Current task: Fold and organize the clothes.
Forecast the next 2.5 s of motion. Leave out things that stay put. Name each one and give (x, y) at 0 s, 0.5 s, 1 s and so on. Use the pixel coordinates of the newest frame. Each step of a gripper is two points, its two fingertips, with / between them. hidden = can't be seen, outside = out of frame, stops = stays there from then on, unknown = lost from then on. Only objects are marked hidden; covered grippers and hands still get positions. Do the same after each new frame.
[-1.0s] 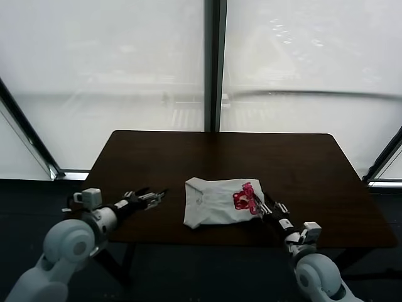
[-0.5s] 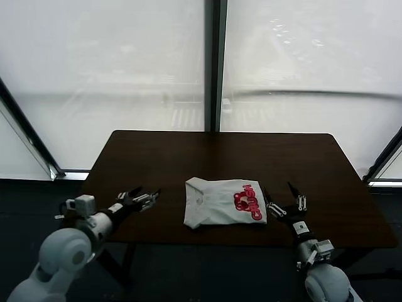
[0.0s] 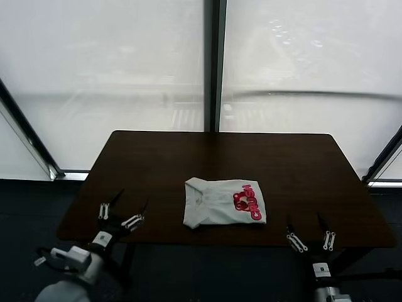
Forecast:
left gripper: (124, 189)/(149, 198) (106, 217)/(133, 226) (92, 236)/(121, 244) (93, 238)/(121, 246) stops
right gripper: (288, 216)/(317, 213) (289, 238)/(320, 235) (288, 252)/(320, 250) (288, 254)/(320, 252) (287, 255)/(318, 254) (286, 256)/(317, 255)

